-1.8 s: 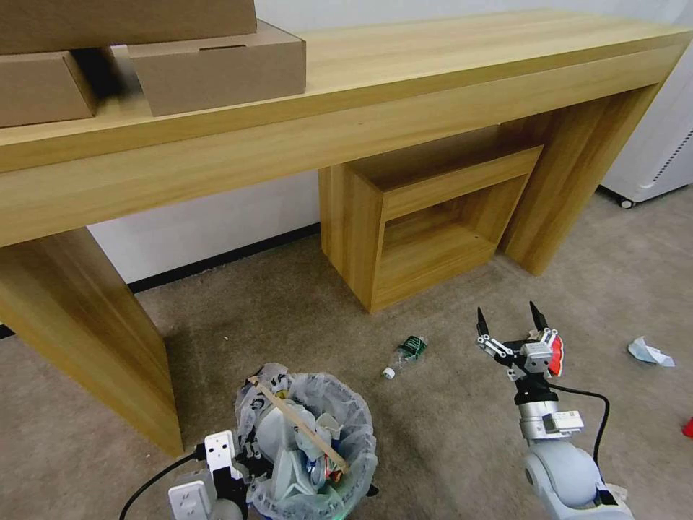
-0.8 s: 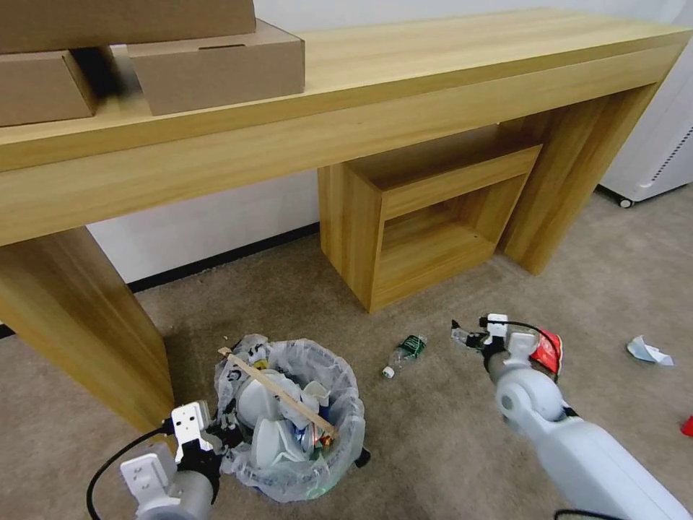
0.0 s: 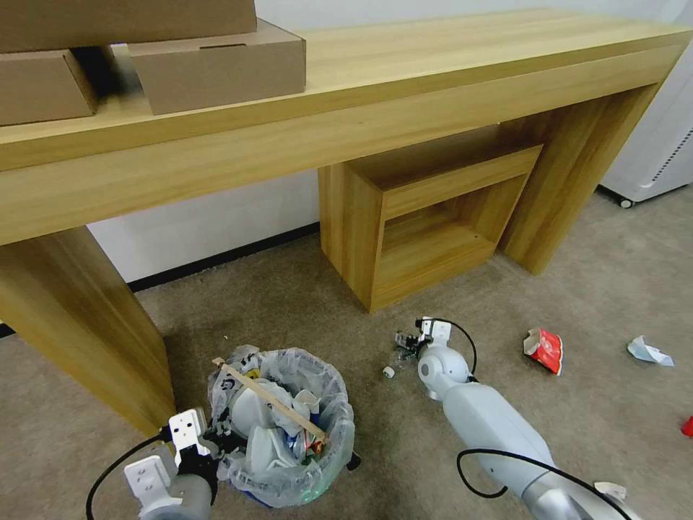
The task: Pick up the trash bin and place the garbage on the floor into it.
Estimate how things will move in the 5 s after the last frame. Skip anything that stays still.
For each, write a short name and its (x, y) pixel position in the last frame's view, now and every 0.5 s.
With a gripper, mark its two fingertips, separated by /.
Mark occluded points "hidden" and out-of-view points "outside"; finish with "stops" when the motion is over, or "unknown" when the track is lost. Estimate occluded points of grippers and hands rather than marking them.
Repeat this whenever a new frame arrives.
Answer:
trash bin with plastic liner: (281, 427) (286, 434) (290, 439) (292, 440) (293, 439) (292, 435) (292, 432) (292, 434) stops
plastic bottle with green label: (405, 355) (405, 355) (405, 355) (405, 355) (392, 349) (359, 332) (327, 315) (290, 330) (269, 368) (280, 361) (281, 359)
robot's left gripper: (227, 413)/(227, 413) (234, 419)/(234, 419) (236, 424)/(236, 424) (240, 423)/(240, 423) (239, 423)/(239, 423) (236, 421)/(236, 421) (235, 413)/(235, 412) (235, 418)/(235, 418) (237, 424)/(238, 423) stops
robot's right gripper: (433, 337)/(400, 330) (438, 348)/(405, 340) (428, 347)/(396, 342) (424, 352)/(393, 348) (417, 352)/(400, 349) (412, 300)/(406, 299) (355, 255)/(351, 260) (272, 328)/(267, 335) (255, 356)/(250, 364) (268, 348)/(251, 378) (271, 336)/(245, 377)

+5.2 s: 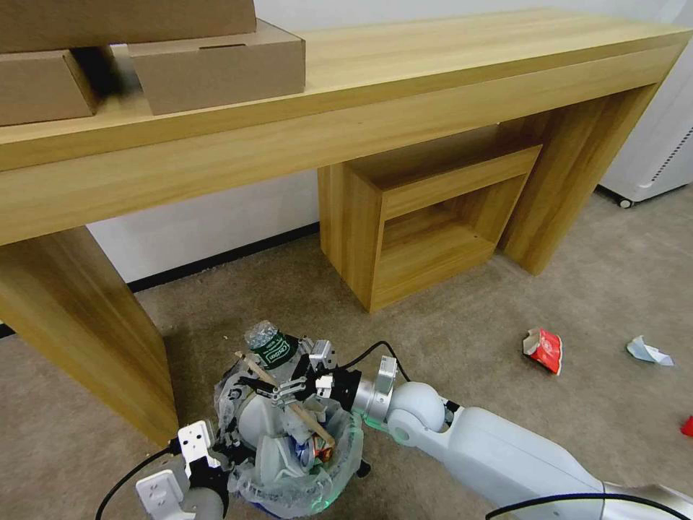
trash bin with plastic liner: (289, 438) (281, 427) (279, 430) (293, 435) (306, 440) (318, 446) (321, 448) stops
plastic bottle with green label: (281, 362) (284, 388) (289, 386) (304, 389) (318, 393) (332, 402) (336, 405) stops
crushed red paper cup: (544, 351) (544, 351) (544, 351) (544, 351) (544, 351) (544, 351) (514, 336) (467, 317) (447, 310) (448, 312) (456, 334)
crumpled off-white paper: hidden hidden hidden hidden hidden hidden (577, 468) (540, 438) (521, 423) (523, 426) (539, 464)
robot's left gripper: (234, 423)/(234, 423) (227, 415)/(227, 415) (225, 417)/(225, 417) (226, 418)/(227, 418) (251, 422)/(251, 422) (264, 428)/(264, 428) (266, 430)/(266, 430) stops
robot's right gripper: (271, 336)/(244, 377) (268, 353)/(242, 399) (274, 302)/(247, 344) (384, 266)/(348, 284) (536, 302)/(485, 307) (655, 376)/(585, 360) (687, 412)/(611, 388) (644, 388)/(576, 369) (620, 350)/(554, 340) (598, 347)/(535, 340) (594, 340)/(533, 334)

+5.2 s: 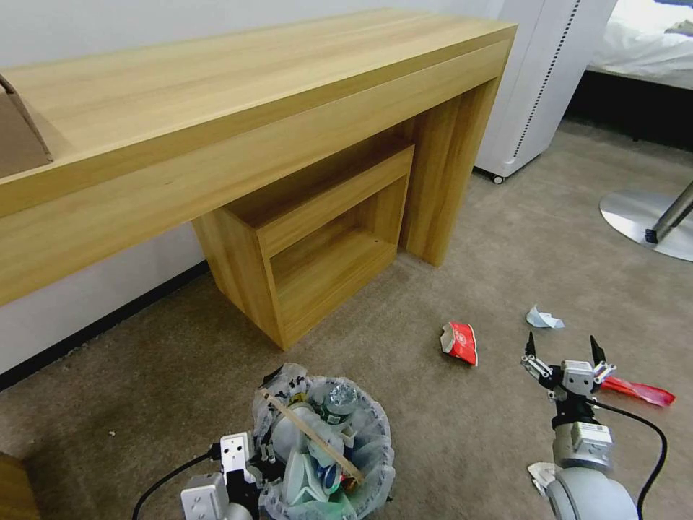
trash bin with plastic liner: (324, 451) (323, 452) (324, 453) (323, 452) (319, 446) (318, 446) (314, 449) (310, 451) (304, 453) (300, 456) (298, 459)
plastic bottle with green label: (338, 407) (337, 408) (338, 409) (337, 408) (332, 402) (332, 402) (328, 405) (324, 409) (319, 412) (315, 414) (314, 417)
crushed red paper cup: (459, 342) (455, 339) (448, 337) (448, 338) (454, 359) stops
crumpled off-white paper: (546, 479) (540, 473) (534, 468) (534, 468) (548, 504) (548, 504) (548, 504) (548, 504) (548, 504) hidden hidden
robot's left gripper: (269, 433)/(269, 433) (267, 433)/(267, 433) (268, 433)/(269, 433) (267, 433)/(267, 433) (264, 427)/(265, 427) (263, 428)/(263, 428) (261, 431)/(261, 431) (254, 432)/(255, 432) (248, 437)/(249, 436) (244, 441)/(244, 441) (243, 442)/(243, 442)
robot's right gripper: (595, 339)/(533, 334) (591, 335)/(530, 331) (586, 335)/(525, 331) (578, 338)/(519, 333) (577, 332)/(519, 327) (672, 330)/(598, 321) (691, 362)/(616, 344) (593, 336)/(539, 324) (537, 324)/(496, 313) (477, 350)/(442, 339) (467, 354)/(433, 346)

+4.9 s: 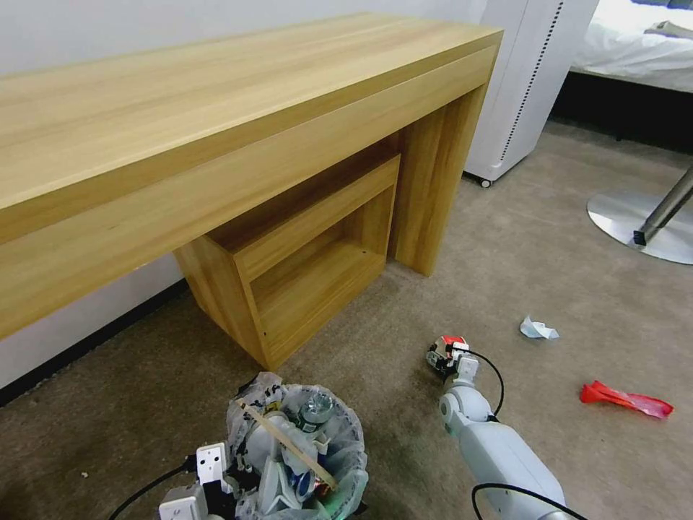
trash bin with plastic liner: (298, 458) (300, 460) (301, 459) (303, 455) (304, 448) (304, 442) (300, 440) (298, 442) (299, 443) stops
plastic bottle with green label: (313, 416) (316, 418) (317, 417) (318, 413) (317, 406) (316, 398) (312, 397) (311, 402) (311, 406) (313, 417) (315, 417)
crushed red paper cup: (454, 359) (454, 359) (454, 358) (441, 348) (406, 324) (370, 300) (319, 355) (294, 406) (293, 420) (300, 431) (303, 429)
robot's left gripper: (243, 442)/(243, 442) (245, 443)/(245, 443) (245, 442)/(246, 441) (248, 439)/(248, 439) (248, 442)/(248, 442) (247, 425)/(247, 425) (245, 427)/(246, 427) (242, 431)/(242, 431) (243, 434)/(243, 434) stops
robot's right gripper: (468, 354)/(433, 346) (468, 355)/(433, 347) (461, 359)/(437, 354) (460, 350)/(454, 349) (453, 330)/(452, 330) (391, 267)/(390, 268) (315, 367)/(315, 367) (295, 420)/(295, 420) (291, 426)/(291, 426) (290, 445)/(290, 445) (294, 440)/(287, 452)

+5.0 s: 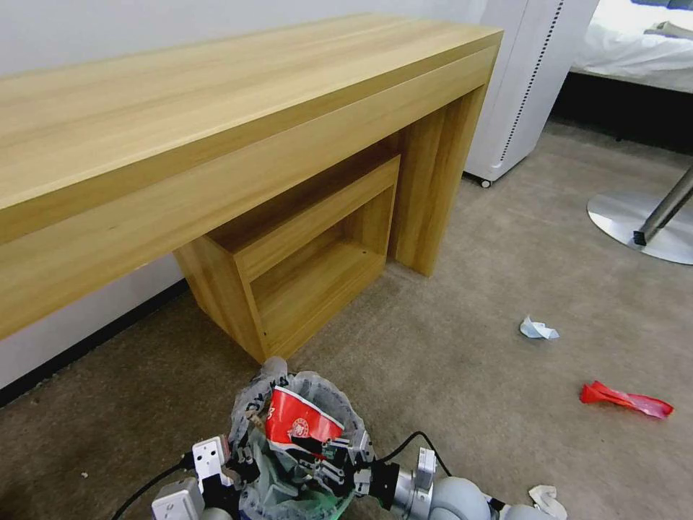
trash bin with plastic liner: (302, 447) (301, 445) (300, 444) (297, 445) (298, 444) (299, 442) (313, 445) (328, 448) (331, 449) (334, 453) (334, 457)
plastic bottle with green label: (315, 417) (316, 418) (315, 421) (313, 424) (314, 423) (316, 423) (330, 427) (345, 432) (350, 435) (353, 439) (351, 442)
crushed red paper cup: (303, 429) (298, 426) (285, 430) (285, 455) (287, 461) (288, 460) (300, 464) (312, 468) (314, 469) (318, 473) (317, 476)
crumpled off-white paper: (548, 504) (548, 504) hidden hidden hidden (548, 504) (548, 504) (548, 504) (544, 500) (523, 481) (493, 457)
robot's left gripper: (246, 437)/(246, 437) (244, 435)/(244, 435) (244, 437)/(245, 437) (240, 436)/(240, 436) (241, 435)/(242, 435) (240, 430)/(240, 430) (253, 425)/(253, 425) (273, 431)/(273, 431) (276, 430)/(276, 430) (280, 435)/(280, 435) (278, 437)/(278, 437)
robot's right gripper: (294, 440)/(287, 452) (301, 400)/(281, 437) (310, 378)/(286, 420) (312, 408)/(290, 456) (314, 359)/(290, 400) (410, 277)/(372, 294) (567, 306)/(512, 306) (691, 348)/(614, 332) outside/(638, 347) outside/(619, 351) (678, 367)/(603, 349)

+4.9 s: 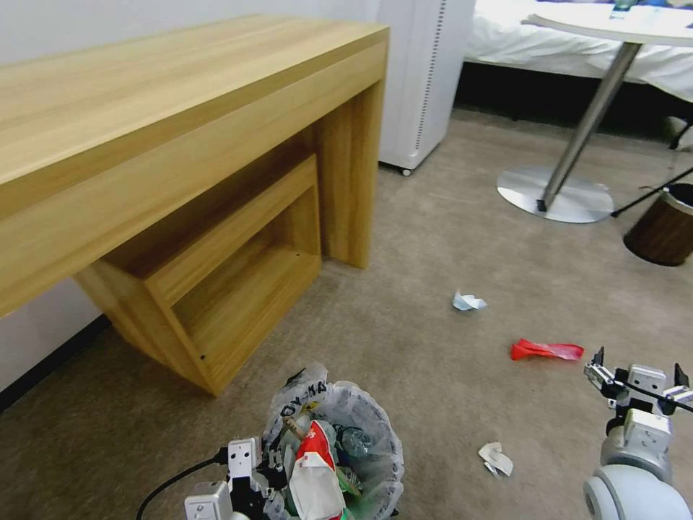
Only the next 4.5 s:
trash bin with plastic liner: (334, 456) (336, 458) (330, 446) (325, 442) (326, 456) stops
plastic bottle with green label: (351, 442) (352, 444) (349, 431) (343, 428) (342, 442) stops
crumpled off-white paper: (496, 458) (483, 451) (483, 451) (483, 451) (483, 451) (483, 451) (483, 451) (483, 451) (483, 451) (486, 446)
robot's left gripper: (278, 437)/(278, 437) (279, 440)/(279, 440) (273, 429)/(274, 429) (269, 431)/(270, 431) (270, 442)/(271, 441) (269, 445)/(269, 445) stops
robot's right gripper: (681, 368)/(605, 349) (644, 349)/(574, 339) (553, 348)/(502, 358) (522, 385)/(483, 403) (528, 430)/(491, 446) (521, 423)/(485, 437) (506, 430)/(471, 444) (499, 436)/(465, 450) (497, 438)/(466, 451) (492, 430)/(475, 437)

